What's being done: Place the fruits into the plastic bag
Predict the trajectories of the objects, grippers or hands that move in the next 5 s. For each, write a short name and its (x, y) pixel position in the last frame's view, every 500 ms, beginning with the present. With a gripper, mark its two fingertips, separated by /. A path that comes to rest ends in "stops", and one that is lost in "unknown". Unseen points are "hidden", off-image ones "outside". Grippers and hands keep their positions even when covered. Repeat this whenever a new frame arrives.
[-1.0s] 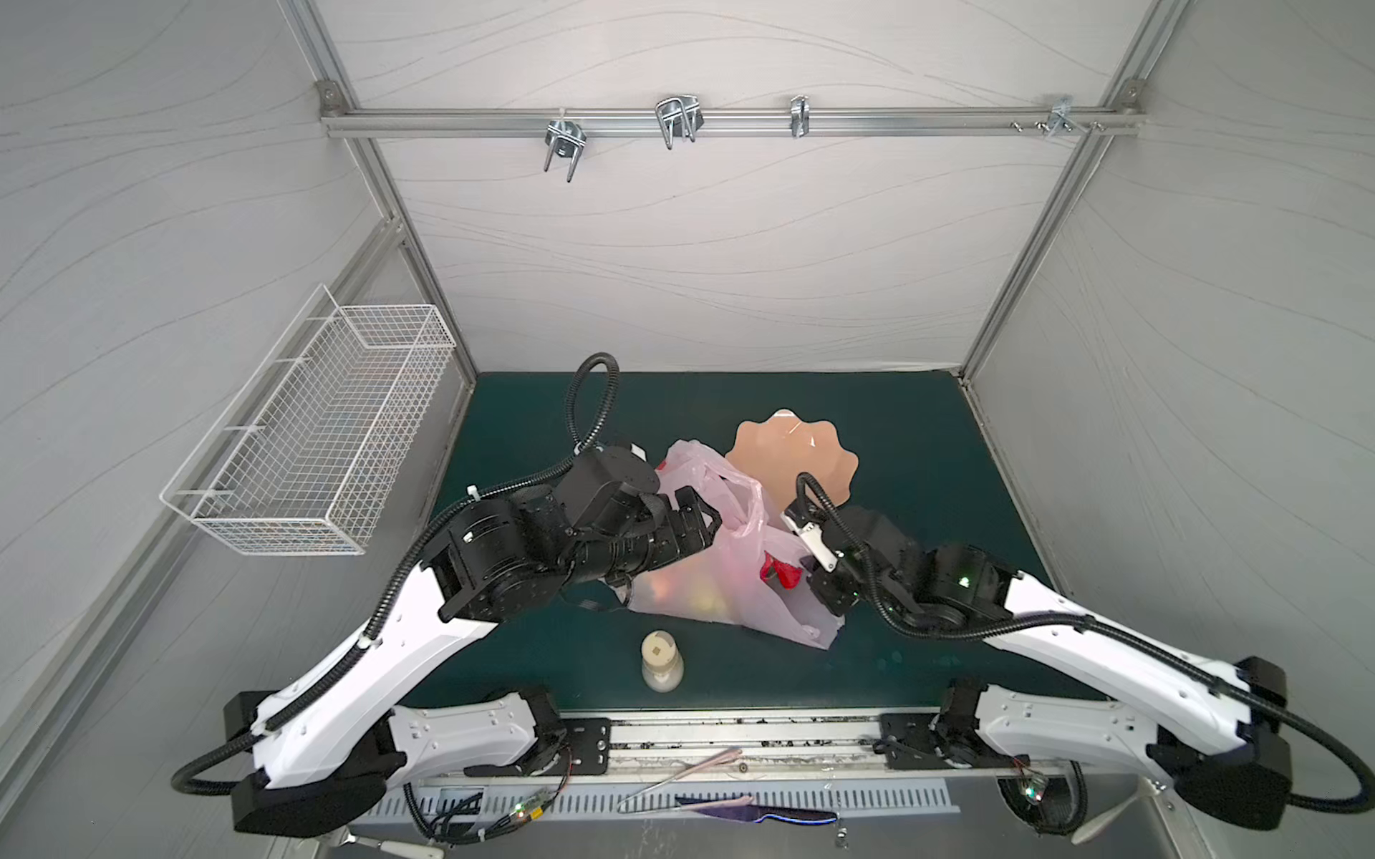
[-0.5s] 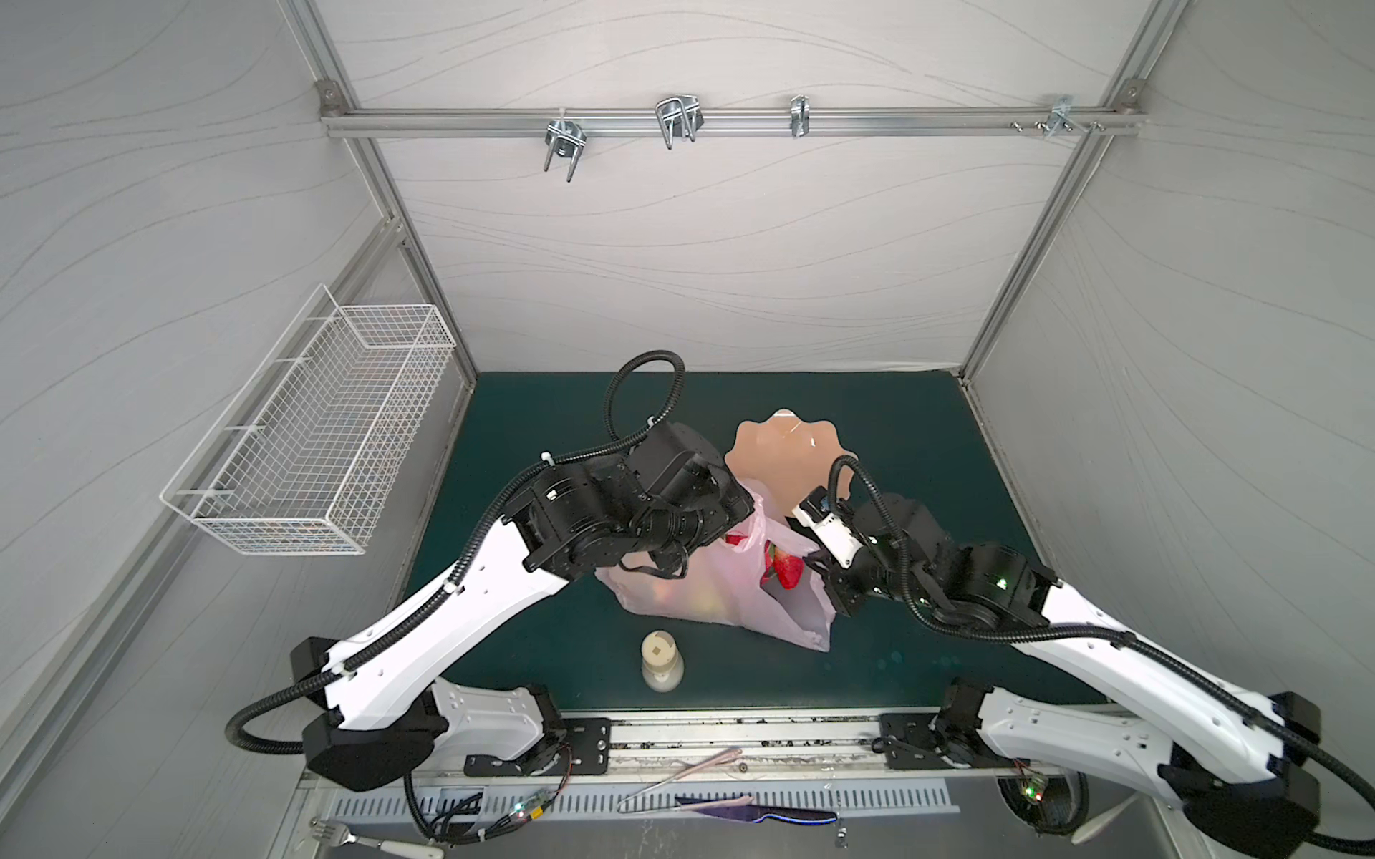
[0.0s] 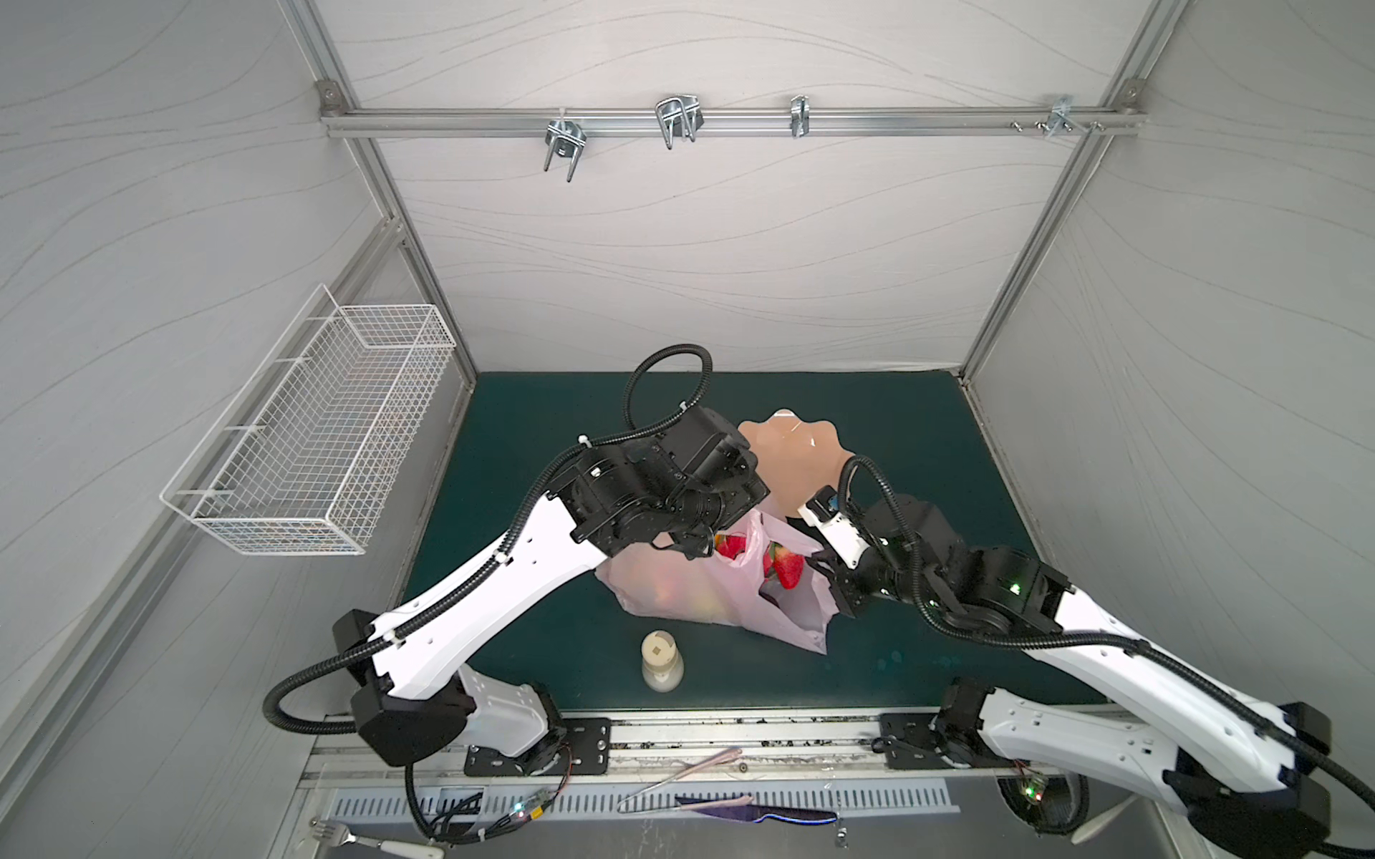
pink plastic bag: (715, 567) (719, 574) (733, 548) (720, 519) (719, 519) (726, 528) (725, 537) (724, 546) stops
red dragon fruit: (784, 565) (775, 567) (733, 572) (750, 566) stops
yellow banana bunch: hidden hidden (754, 558) (737, 529) stops
yellow lemon: hidden hidden (720, 558) (705, 532) stops
green fruit: hidden hidden (702, 541) (676, 521) stops
robot's left gripper: (713, 524)/(758, 485) (746, 509)/(747, 509) (636, 455)/(636, 454) (620, 451)/(621, 450) (627, 438)/(638, 429) (599, 451)/(631, 420) (547, 461)/(592, 424) (501, 506)/(559, 474) (497, 532)/(553, 515) (532, 507)/(583, 498) (532, 493)/(583, 484)
robot's right gripper: (807, 561)/(808, 560) (806, 553)/(807, 551) (812, 472)/(813, 471) (817, 454)/(818, 454) (808, 450)/(821, 451) (811, 439)/(852, 438) (858, 413)/(904, 415) (891, 458)/(941, 470) (889, 492)/(936, 504) (876, 498)/(922, 503) (865, 481)/(913, 482)

